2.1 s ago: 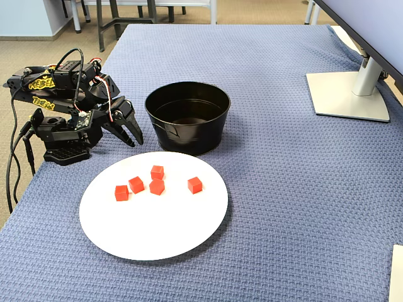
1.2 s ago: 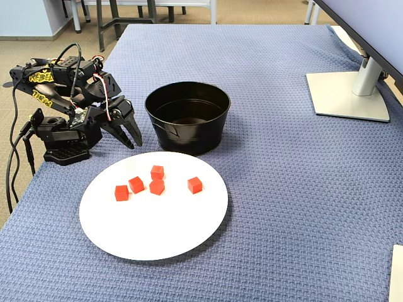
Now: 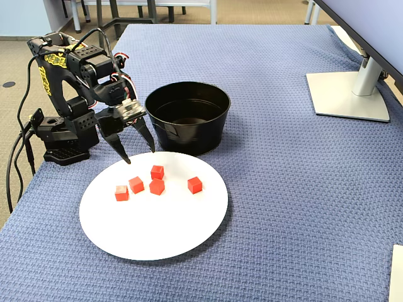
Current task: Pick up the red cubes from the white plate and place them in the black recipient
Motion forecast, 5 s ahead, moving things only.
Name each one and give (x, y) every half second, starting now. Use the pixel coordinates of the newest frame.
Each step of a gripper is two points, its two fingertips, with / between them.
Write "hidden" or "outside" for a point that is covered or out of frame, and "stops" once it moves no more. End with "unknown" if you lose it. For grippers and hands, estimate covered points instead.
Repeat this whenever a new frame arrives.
red cube: (157, 187) (157, 187) (157, 187) (157, 187) (157, 187) (161, 181) (173, 149) (188, 117) (196, 114) (200, 117) (200, 117)
gripper: (134, 166)/(148, 160) (137, 178)/(149, 170) (146, 184)/(156, 175) (156, 191)/(166, 179) (158, 194)/(168, 182) (161, 194)/(163, 192) (162, 141)/(164, 140) (187, 91)/(191, 86) (167, 112)/(188, 97) (151, 168)/(164, 169) (148, 166)/(161, 171)

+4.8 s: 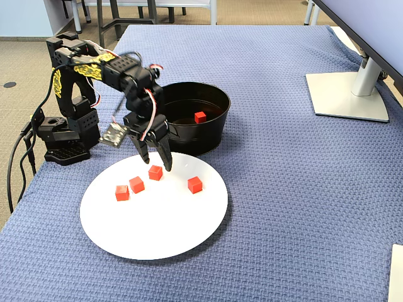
red cube: (155, 173) (155, 173) (155, 173) (156, 155) (157, 138) (161, 127) (170, 126) (179, 125) (184, 124) hidden hidden
gripper: (151, 166)/(163, 171) (149, 164)/(165, 168) (147, 171)/(163, 173) (147, 176)/(162, 179) (150, 174)/(152, 175) (165, 110)/(168, 109) (174, 97)/(198, 87) (178, 166)/(200, 157) (184, 192)/(202, 185) (189, 193)/(202, 188) (192, 187)/(202, 182)

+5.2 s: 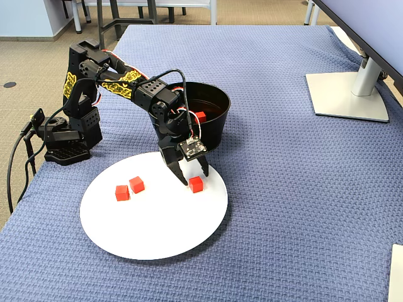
red cube: (196, 184) (196, 184) (193, 185) (185, 145) (174, 100) hidden hidden hidden hidden hidden hidden
gripper: (192, 187)/(202, 182) (192, 189)/(206, 184) (192, 191)/(194, 190) (182, 155)/(184, 155) (171, 101)/(180, 95) (158, 136)/(178, 127) (136, 179)/(155, 174) (140, 199)/(160, 191) (136, 204)/(157, 195) (136, 202)/(156, 194) (137, 197)/(157, 190)

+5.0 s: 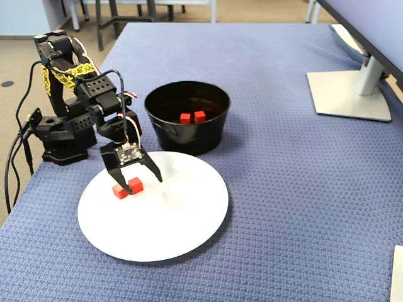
red cube: (136, 185) (136, 185) (136, 185) (138, 180) (141, 175) (168, 127) stops
gripper: (137, 197)/(157, 190) (136, 195)/(154, 189) (135, 195)/(147, 191) (136, 192)/(140, 191) (137, 188)/(139, 187) (174, 125)/(176, 124) (180, 98)/(202, 85) (141, 143)/(158, 145) (113, 161)/(129, 170) (108, 171)/(123, 179) (105, 182)/(118, 188)

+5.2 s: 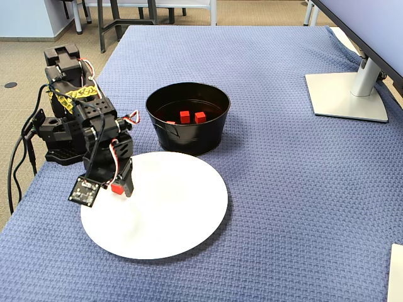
red cube: (118, 186) (118, 186) (117, 185) (120, 180) (147, 158) (173, 136) (194, 118) stops
gripper: (107, 188)/(120, 193) (105, 188)/(118, 193) (108, 183)/(117, 186) (109, 185)/(112, 186) (117, 169)/(120, 170) (171, 99)/(173, 98) (158, 100)/(177, 89) (139, 139)/(151, 135) (135, 145)/(146, 141) (135, 146)/(143, 142) (136, 146)/(144, 144)

